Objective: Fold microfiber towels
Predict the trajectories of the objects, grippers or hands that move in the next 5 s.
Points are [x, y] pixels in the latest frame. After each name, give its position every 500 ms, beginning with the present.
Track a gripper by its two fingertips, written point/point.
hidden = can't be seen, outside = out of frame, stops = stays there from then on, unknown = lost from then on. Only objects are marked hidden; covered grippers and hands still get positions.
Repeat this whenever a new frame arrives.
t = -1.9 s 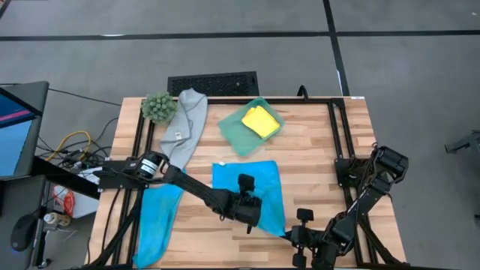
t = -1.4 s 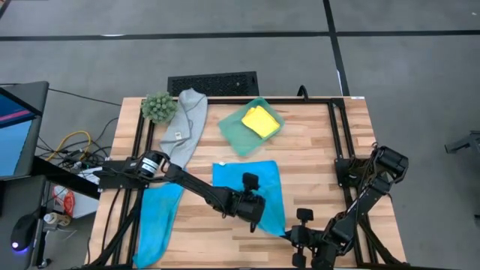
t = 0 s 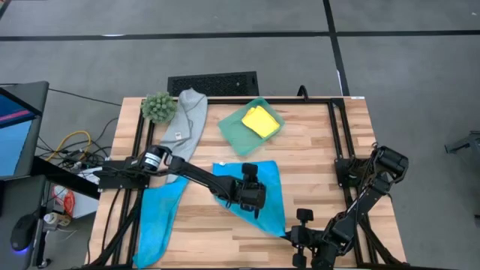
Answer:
blue microfiber towel with white tag: [252, 192] [252, 192] [252, 192] [252, 192] [252, 192] [252, 192] [252, 192] [252, 192] [255, 193] [257, 194] [258, 181]
robot's left gripper: [258, 180]/[257, 185] [262, 176]/[262, 181] [263, 176]/[262, 187] [262, 181]/[259, 191] [266, 185]/[265, 188] [263, 185]/[263, 186] [262, 184]/[261, 190] [259, 187]/[259, 187] [251, 187]/[251, 187] [227, 180]/[227, 180] [223, 163]/[223, 163]
robot's right gripper: [280, 236]/[280, 235] [280, 236]/[280, 235] [281, 236]/[281, 235] [281, 236]/[281, 235] [281, 235]/[282, 235] [282, 236]/[282, 235] [282, 236]/[282, 235] [282, 236]/[282, 236] [277, 220]/[277, 219] [290, 215]/[290, 215] [291, 188]/[291, 188]

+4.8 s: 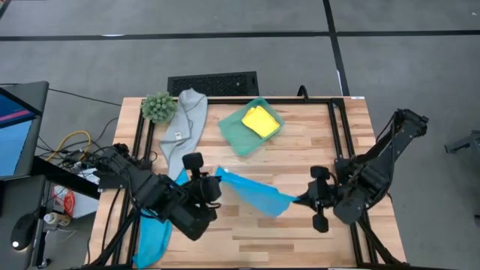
blue microfiber towel with white tag: [259, 194] [256, 161] [253, 103] [252, 137] [250, 171] [250, 201] [250, 208] [250, 203] [250, 198] stops
robot's left gripper: [221, 176]/[221, 176] [224, 127]/[224, 127] [212, 80]/[212, 80] [214, 142]/[214, 142] [216, 205]/[216, 205] [212, 233]/[212, 233] [206, 241]/[206, 241] [207, 213]/[207, 213] [208, 189]/[208, 189] [211, 185]/[211, 185] [212, 183]/[212, 183]
robot's right gripper: [294, 201]/[294, 201] [290, 138]/[290, 138] [299, 90]/[299, 90] [291, 149]/[291, 149] [287, 209]/[287, 209] [285, 247]/[285, 247] [290, 255]/[290, 255] [286, 225]/[286, 225] [280, 198]/[280, 198] [281, 195]/[281, 194] [280, 194]/[280, 192]

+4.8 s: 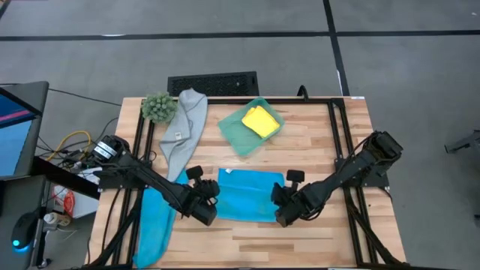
blue microfiber towel with white tag: [250, 195] [250, 195] [250, 195] [250, 195] [250, 195] [250, 195] [249, 195] [250, 194] [251, 189] [252, 184] [253, 183]
robot's left gripper: [212, 184]/[212, 184] [212, 179]/[214, 182] [214, 171]/[218, 180] [210, 205]/[212, 216] [218, 216]/[218, 226] [220, 212]/[220, 221] [220, 212]/[220, 221] [220, 214]/[220, 214] [222, 208]/[222, 208] [223, 182]/[223, 182] [227, 176]/[227, 176]
robot's right gripper: [281, 194]/[281, 194] [279, 191]/[280, 189] [288, 181]/[292, 174] [285, 215]/[288, 202] [278, 225]/[280, 215] [280, 221]/[282, 211] [280, 221]/[282, 212] [281, 219]/[282, 217] [285, 211]/[286, 211] [282, 185]/[282, 184] [285, 181]/[286, 180]

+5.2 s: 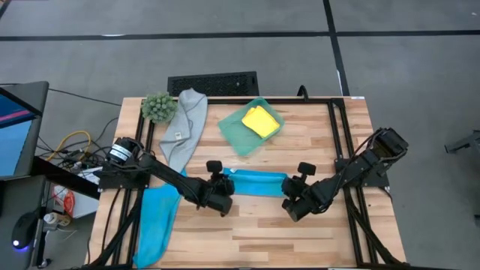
robot's left gripper: [228, 175]/[228, 175] [230, 165]/[232, 172] [231, 164]/[234, 173] [232, 172]/[234, 177] [230, 173]/[232, 176] [248, 176]/[249, 180] [241, 177]/[242, 181] [234, 178]/[235, 182] [235, 184]/[236, 187] [237, 189]/[237, 192] [237, 189]/[238, 193]
robot's right gripper: [286, 180]/[287, 179] [287, 175]/[289, 170] [292, 168]/[297, 161] [278, 176]/[282, 171] [280, 177]/[284, 172] [289, 177]/[298, 172] [287, 183]/[298, 178] [285, 185]/[295, 181] [288, 184]/[288, 184] [275, 184]/[276, 184] [253, 186]/[254, 185]

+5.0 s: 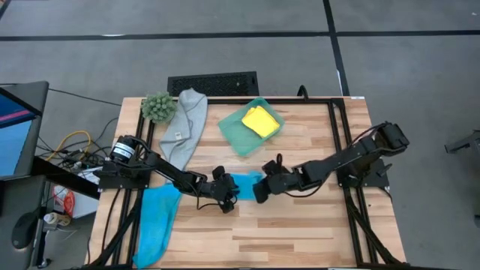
robot's left gripper: [237, 189]/[238, 193] [238, 190]/[239, 194] [239, 190]/[240, 194] [239, 190]/[240, 194] [239, 190]/[240, 194] [234, 191]/[235, 195] [224, 176]/[225, 179] [242, 188]/[243, 192] [232, 188]/[234, 192] [230, 192]/[232, 196] [234, 182]/[236, 186]
robot's right gripper: [253, 186]/[254, 185] [242, 184]/[243, 183] [238, 187]/[240, 185] [238, 188]/[244, 181] [250, 189]/[256, 184] [249, 191]/[253, 187] [249, 190]/[253, 186] [249, 189]/[253, 185] stops

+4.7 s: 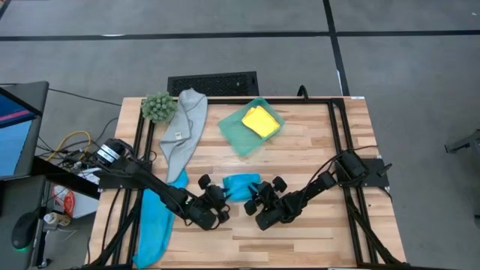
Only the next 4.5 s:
robot's left gripper: [231, 189]/[233, 193] [235, 181]/[237, 185] [234, 183]/[236, 186] [234, 184]/[236, 188] [235, 185]/[237, 189] [236, 190]/[237, 195] [217, 201]/[219, 209] [208, 201]/[211, 209] stops
robot's right gripper: [250, 187]/[254, 183] [250, 182]/[254, 178] [247, 178]/[252, 174] [250, 185]/[254, 181] [252, 196]/[256, 191] [251, 185]/[252, 177] [236, 190]/[234, 175] [235, 191]/[234, 178] [241, 182]/[241, 168] [243, 189]/[245, 176]

